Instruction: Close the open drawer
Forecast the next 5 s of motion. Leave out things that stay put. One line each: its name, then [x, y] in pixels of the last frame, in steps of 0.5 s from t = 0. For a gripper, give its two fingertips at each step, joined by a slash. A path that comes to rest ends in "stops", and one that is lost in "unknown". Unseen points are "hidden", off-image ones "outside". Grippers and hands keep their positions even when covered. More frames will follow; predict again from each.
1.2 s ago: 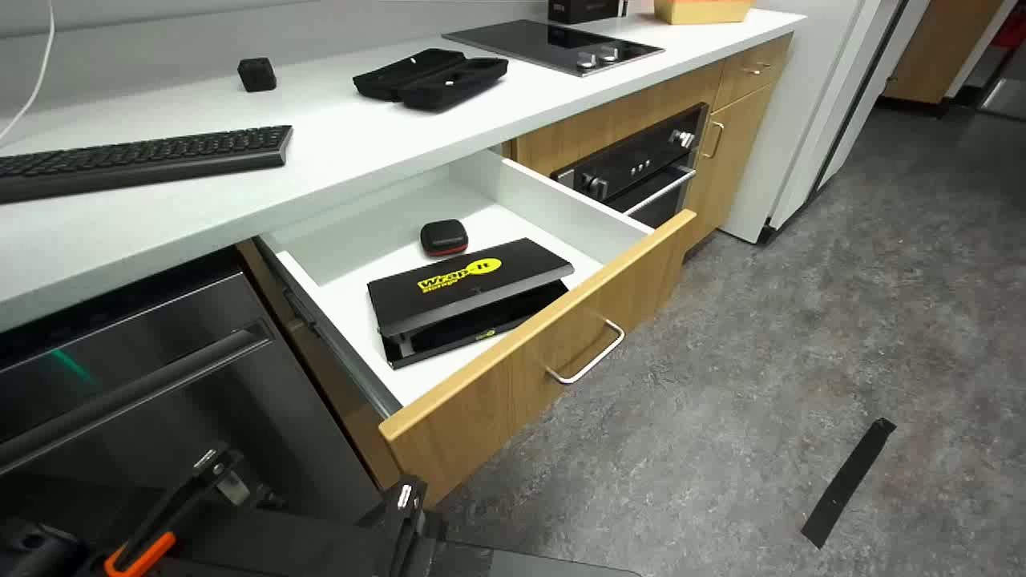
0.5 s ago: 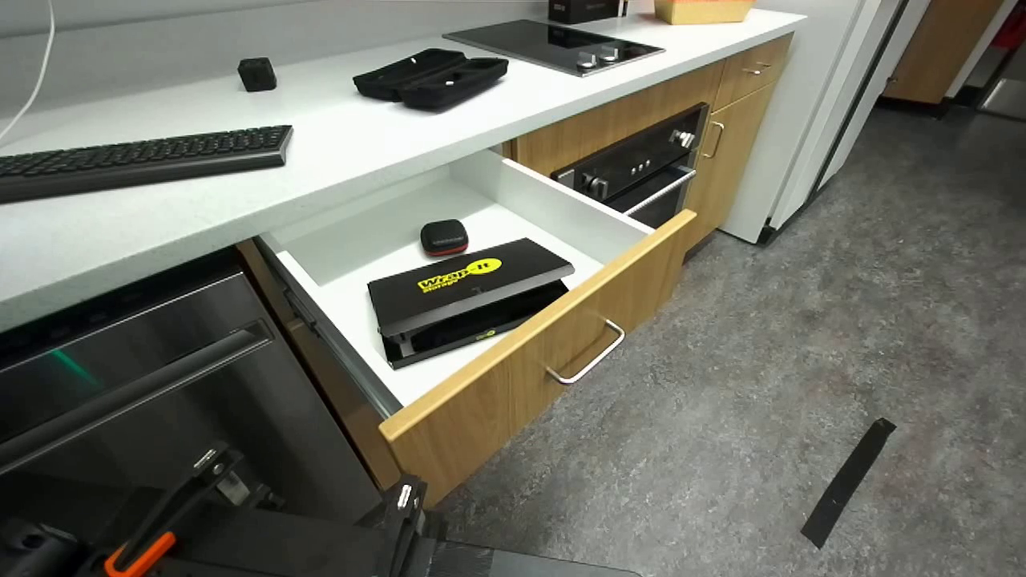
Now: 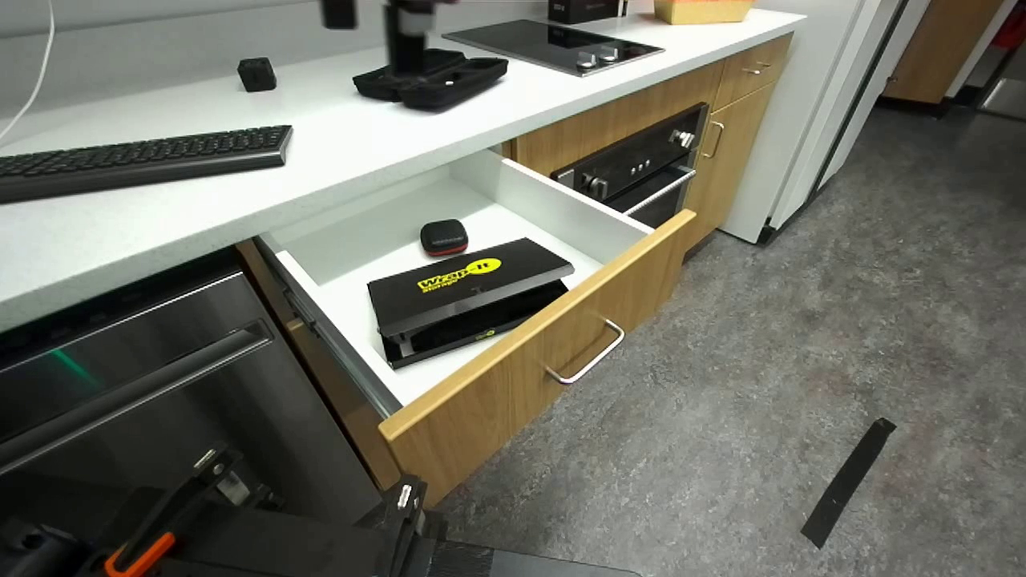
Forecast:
wooden drawer with metal handle: [487, 305] [487, 305] [487, 305] [487, 305] [487, 305] [478, 299] [432, 273] [406, 256] [402, 253] [391, 247] [377, 238]
black box with yellow logo: [468, 300] [468, 300] [468, 300] [468, 300] [468, 300] [460, 293] [418, 261] [390, 240] [386, 237] hidden hidden
small black case with red trim: [444, 237] [444, 237] [444, 237] [444, 237] [444, 237] [438, 233] [405, 209] [383, 194] [380, 192] hidden hidden
black two-finger gripper: [338, 26]/[406, 75] [576, 141]/[648, 200] [619, 197]/[685, 258] [647, 249]/[708, 312] [665, 297]/[717, 358] [640, 322]/[678, 370] [567, 292]/[600, 329] [527, 268]/[557, 303] [525, 267]/[555, 301] [502, 257]/[534, 287] [470, 242]/[505, 267]

